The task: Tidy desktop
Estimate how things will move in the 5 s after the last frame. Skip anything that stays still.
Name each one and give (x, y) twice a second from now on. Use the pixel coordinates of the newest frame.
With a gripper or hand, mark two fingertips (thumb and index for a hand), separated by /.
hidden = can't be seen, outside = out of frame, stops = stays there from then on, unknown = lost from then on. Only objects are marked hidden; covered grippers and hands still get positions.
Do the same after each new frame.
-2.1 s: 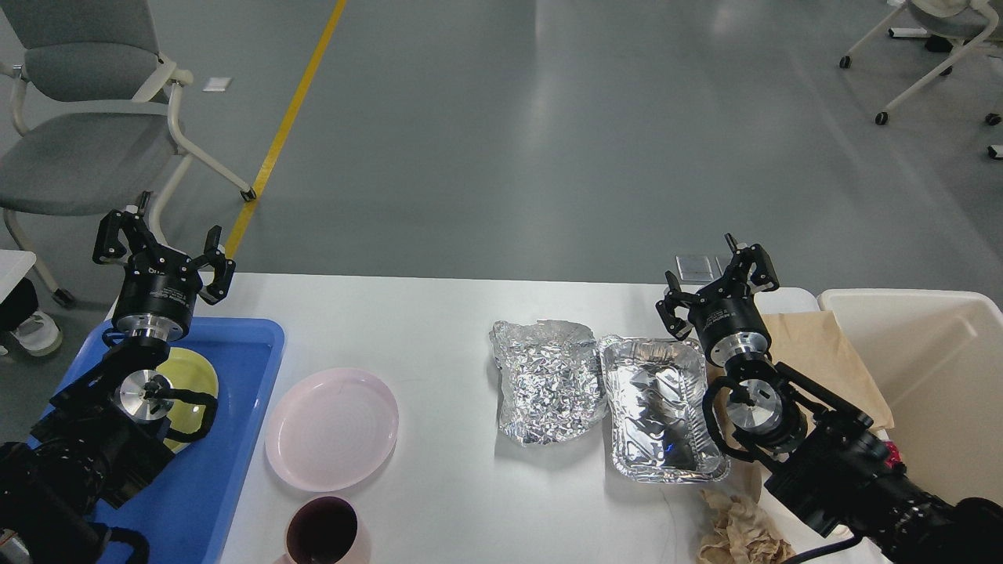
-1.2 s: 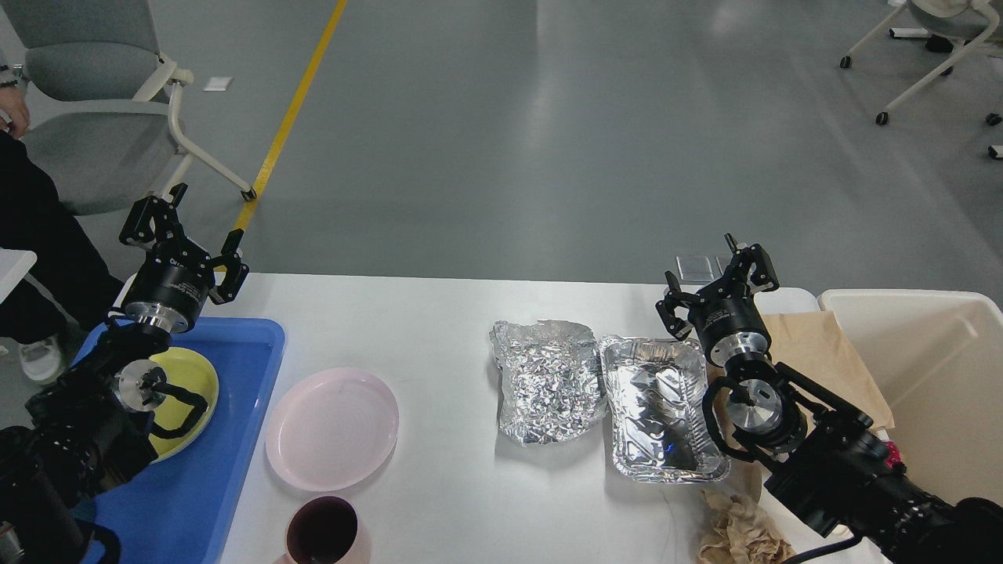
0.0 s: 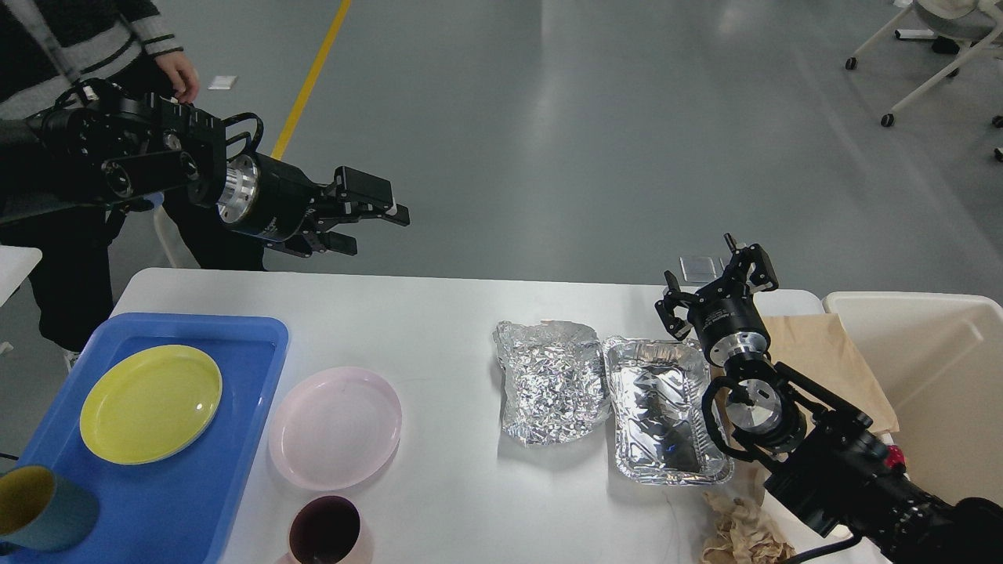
robot's left gripper: (417, 223)/(367, 248) (421, 209)/(367, 232) (427, 232)/(374, 254) (441, 299)/(386, 323) (332, 490)/(261, 500) (309, 525)/(244, 516) (320, 545)/(257, 531) (327, 552)/(267, 535) (315, 547)/(261, 531) (313, 542)/(280, 531) (295, 541)/(295, 541)

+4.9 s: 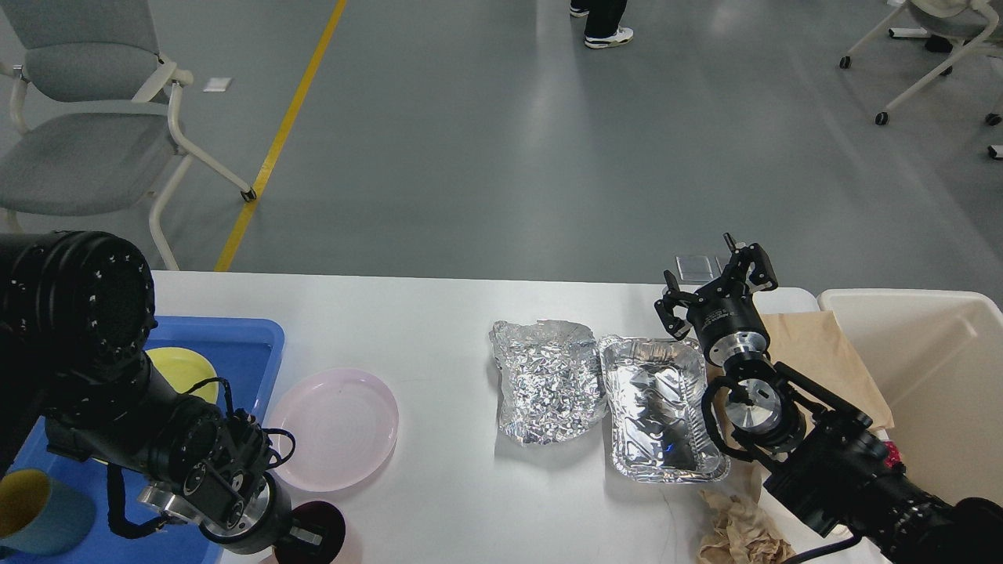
pink mug: (317, 542) (310, 534) (252, 459) (193, 463) (127, 515) (137, 518) (149, 519) stops
robot's left gripper: (295, 541)/(295, 541) (293, 535)/(293, 535) (234, 432)/(234, 432) (167, 468)/(167, 468) (108, 512)/(108, 512) (142, 518)/(74, 510) (134, 531)/(55, 529) (209, 433)/(137, 457) (268, 416)/(210, 455) (322, 456)/(270, 500) (311, 476)/(269, 510)

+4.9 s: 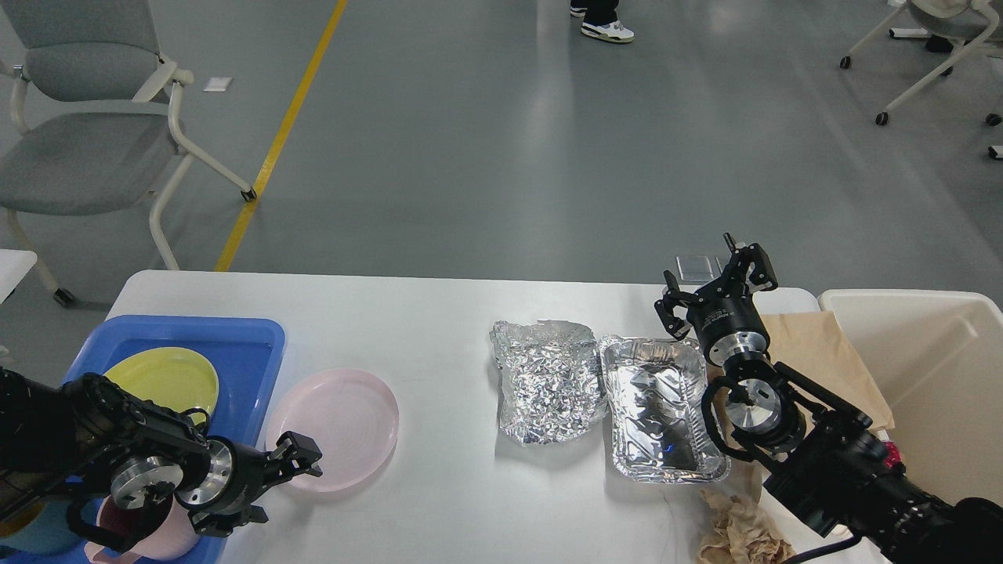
pink plate: (332, 429) (332, 429) (332, 429) (349, 450) (336, 410) (230, 369) (168, 367) (141, 375) (144, 391) (150, 406) (150, 406)
human hand on the left: outside outside outside outside outside outside outside outside (515, 16)/(510, 25) (487, 14)/(483, 24) outside
robot's left gripper: (313, 473)/(266, 512) (310, 477)/(280, 503) (300, 476)/(285, 489) (291, 485)/(291, 485) (275, 446)/(275, 446) (150, 376)/(150, 376) (76, 396)/(76, 396) (67, 405)/(67, 405) (88, 409)/(54, 425) (108, 395)/(43, 428) (94, 288)/(50, 340)

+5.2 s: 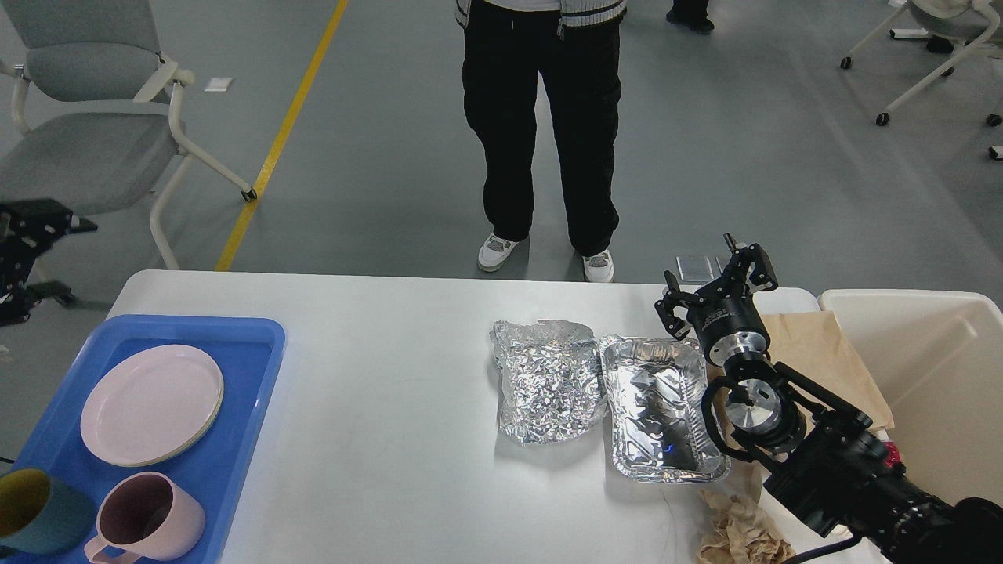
robot's left gripper: (83, 206)/(62, 267) (146, 75)/(183, 142) (185, 59)/(233, 120) (194, 82)/(240, 139) (228, 159)/(267, 209) (238, 201)/(280, 244) (169, 188)/(230, 217) stops
robot's right gripper: (721, 232)/(667, 267) (721, 232)/(667, 267) (721, 232)/(667, 267) (721, 232)/(667, 267) (721, 233)/(668, 267) (722, 233)/(668, 267) (722, 233)/(668, 267) (722, 233)/(668, 267) (722, 233)/(668, 267) (825, 94)/(767, 143) (767, 51)/(786, 106)

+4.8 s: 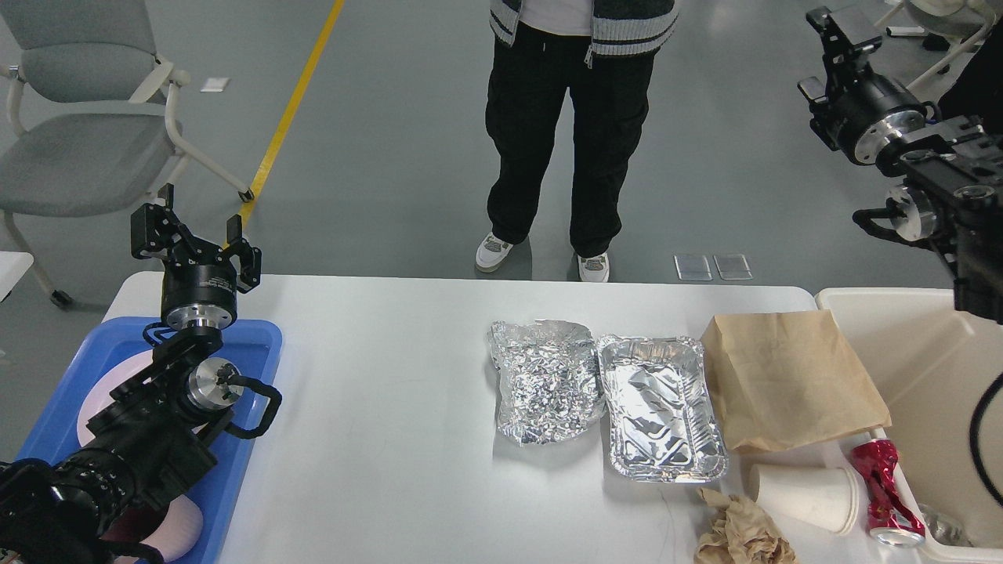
robot's right gripper: (796, 13)/(795, 76) (721, 150)/(754, 199) (682, 327)/(755, 359) (671, 336)/(749, 369) (660, 421)/(739, 451) (609, 432)/(681, 450) (600, 436)/(666, 452) (587, 438)/(648, 451) (589, 455)/(642, 456) (594, 408)/(652, 407) (716, 362)/(777, 340)

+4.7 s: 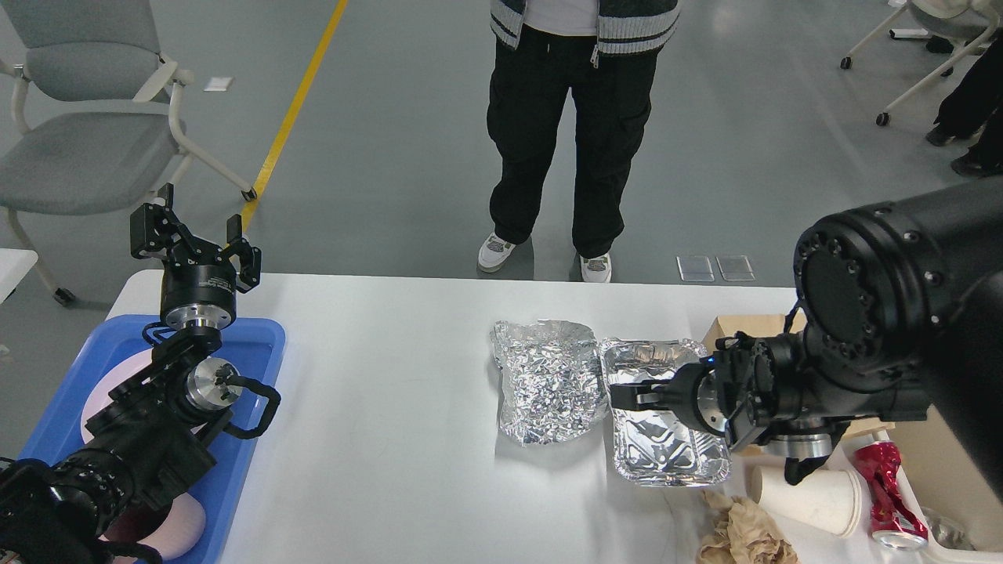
crumpled foil sheet: (549, 381) (549, 381) (549, 381) (549, 381) (549, 381) (540, 377) (530, 373) stops
aluminium foil tray: (663, 412) (664, 412) (666, 412) (677, 408) (692, 394) (670, 387) (641, 389) stops
brown paper bag: (791, 381) (792, 389) (793, 398) (797, 385) (798, 381) (785, 364) (781, 324) (741, 278) (855, 308) (997, 365) (988, 427)
robot's right gripper: (652, 378)/(711, 367) (709, 386)/(767, 367) (706, 411)/(758, 401) (722, 388)/(770, 384) (746, 387)/(746, 387) (744, 375)/(744, 375) (753, 322)/(753, 322) (714, 217)/(714, 217) (842, 253)/(842, 253) outside outside

